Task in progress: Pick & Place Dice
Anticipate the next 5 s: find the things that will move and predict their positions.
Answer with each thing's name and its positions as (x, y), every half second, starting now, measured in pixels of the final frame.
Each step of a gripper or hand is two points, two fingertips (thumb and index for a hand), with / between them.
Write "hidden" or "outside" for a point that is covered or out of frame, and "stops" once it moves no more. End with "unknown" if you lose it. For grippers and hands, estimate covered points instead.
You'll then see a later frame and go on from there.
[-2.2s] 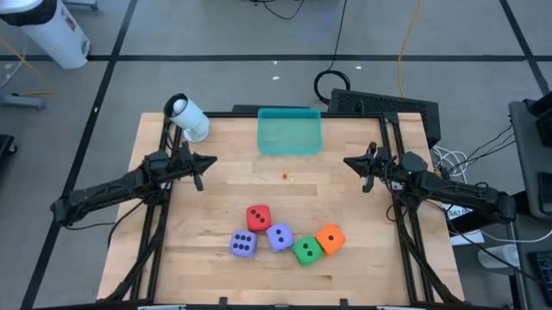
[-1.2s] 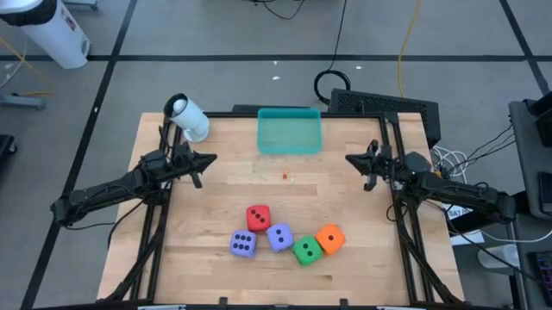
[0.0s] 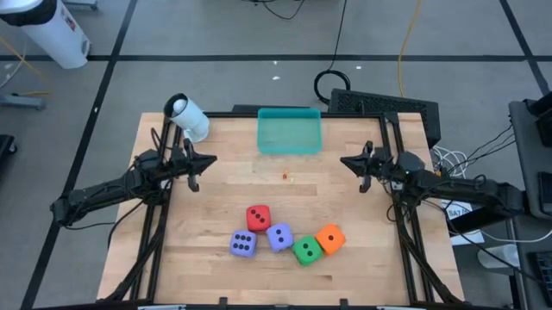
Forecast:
orange die: (330, 239) (330, 239) (330, 239) (330, 239) (330, 239) (330, 239) (330, 239) (329, 239) (323, 227) stops
robot's left gripper: (217, 157)/(217, 158) (218, 158)/(218, 159) (218, 158)/(218, 160) (218, 159)/(218, 160) (219, 162)/(219, 163) (219, 165)/(219, 166) stops
robot's right gripper: (341, 162)/(341, 162) (336, 167)/(336, 163) (327, 203)/(324, 178) (327, 229)/(319, 203) (334, 245)/(322, 221) (337, 249)/(323, 228) (333, 248)/(318, 227) (334, 248)/(319, 228) (324, 237)/(316, 214) stops

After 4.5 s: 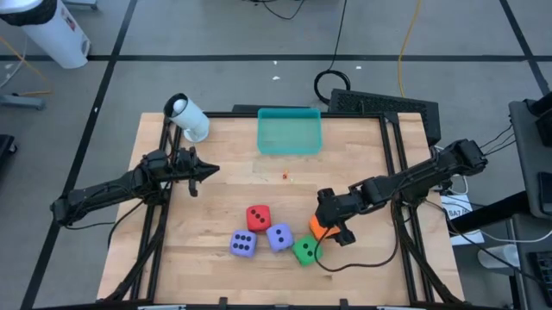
orange die: (324, 226) (323, 226) (323, 225) (312, 196) (308, 144) (307, 134) (308, 135) (307, 135) stops
robot's left gripper: (220, 168)/(220, 169) (220, 168)/(220, 169) (220, 168)/(220, 169) (220, 167)/(220, 168) (220, 168)/(220, 169) (219, 165)/(220, 166) (225, 157)/(225, 158) (268, 128)/(268, 129) (300, 131)/(300, 132) (302, 136)/(302, 136) (300, 139)/(300, 139)
robot's right gripper: (325, 237)/(316, 215) (327, 238)/(317, 216) (325, 236)/(317, 217) (315, 211)/(310, 190) (306, 144)/(309, 125) (308, 137)/(310, 119) (306, 142)/(307, 125) (305, 142)/(306, 125) (303, 145)/(303, 128) stops

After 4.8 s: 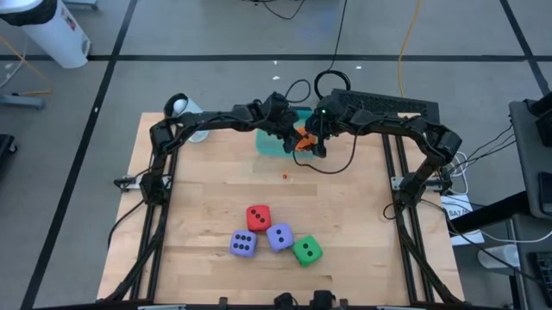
robot's left gripper: (301, 139)/(301, 139) (296, 143)/(296, 143) (299, 138)/(299, 138) (286, 135)/(286, 135) (288, 136)/(288, 136) (289, 135)/(289, 135) (296, 140)/(296, 140) (295, 132)/(295, 132) (294, 138)/(294, 138) (291, 140)/(291, 140) (280, 132)/(280, 132)
robot's right gripper: (301, 145)/(302, 128) (298, 143)/(300, 124) (303, 138)/(308, 120) (315, 134)/(323, 119) (333, 133)/(333, 133) (332, 140)/(332, 140) (326, 140)/(326, 140) (327, 141)/(327, 141) (320, 142)/(320, 142) (318, 145)/(318, 145) (322, 148)/(322, 148)

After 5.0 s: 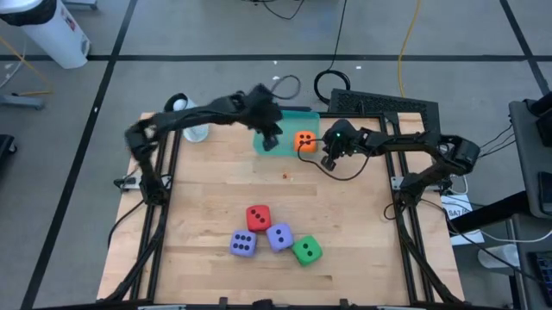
green die: (307, 251) (307, 251) (307, 251) (307, 251) (307, 251) (307, 251) (306, 249) (310, 225) (310, 223) (309, 220) (307, 218)
robot's left gripper: (280, 132)/(280, 132) (233, 146)/(233, 146) (228, 156)/(228, 156) (228, 152)/(228, 152) (229, 151)/(229, 151) (229, 158)/(229, 158) (230, 161)/(230, 162) (231, 164)/(231, 165) (232, 168)/(232, 168) (233, 172)/(233, 172) (232, 174)/(232, 174)
robot's right gripper: (322, 148)/(322, 148) (317, 148)/(317, 148) (316, 161)/(317, 157) (315, 217)/(311, 195) (308, 248)/(300, 224) (308, 264)/(299, 240) (312, 259)/(306, 235) (312, 229)/(313, 207) (304, 231)/(302, 207) (310, 226)/(300, 201) (312, 226)/(302, 204)

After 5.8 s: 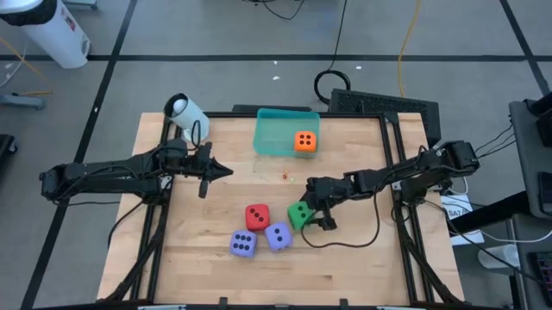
green die: (301, 215) (304, 182) (306, 148) (309, 115) (308, 117) (308, 120) stops
hand on the right: outside outside outside (342, 302)/(359, 289) (337, 302)/(361, 286) (332, 302)/(362, 284) (328, 302)/(364, 281) outside outside outside outside
robot's left gripper: (233, 172)/(233, 172) (233, 172)/(233, 172) (233, 171)/(233, 171) (240, 161)/(240, 161) (245, 163)/(245, 163) (256, 143)/(256, 143) (261, 144)/(261, 144) (242, 144)/(242, 144) (234, 144)/(234, 145) stops
robot's right gripper: (305, 222)/(299, 202) (303, 171)/(306, 150) (315, 128)/(322, 111) (309, 120)/(316, 102) (309, 127)/(313, 110) (310, 128)/(314, 109) (312, 116)/(320, 97) (320, 115)/(322, 106) (327, 131)/(327, 131) (329, 141)/(329, 141) (335, 141)/(335, 140)

